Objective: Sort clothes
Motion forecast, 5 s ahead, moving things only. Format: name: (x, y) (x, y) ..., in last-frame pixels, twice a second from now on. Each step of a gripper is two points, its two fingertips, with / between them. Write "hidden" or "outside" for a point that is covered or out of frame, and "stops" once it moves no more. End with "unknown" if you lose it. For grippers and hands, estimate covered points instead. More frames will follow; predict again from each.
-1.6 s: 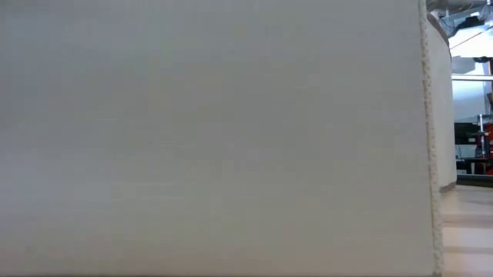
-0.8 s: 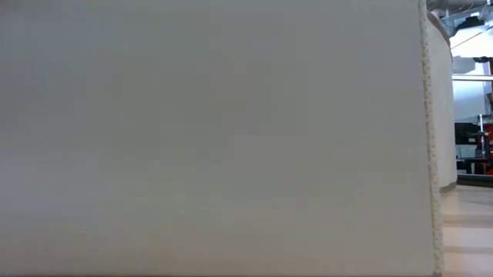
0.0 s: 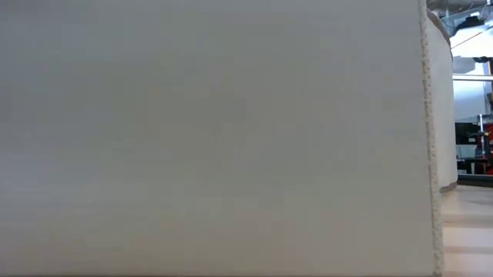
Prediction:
black robot gripper: outside outside outside outside outside (389, 15)/(401, 37) (400, 29)/(412, 50) (407, 34)/(416, 49) stops

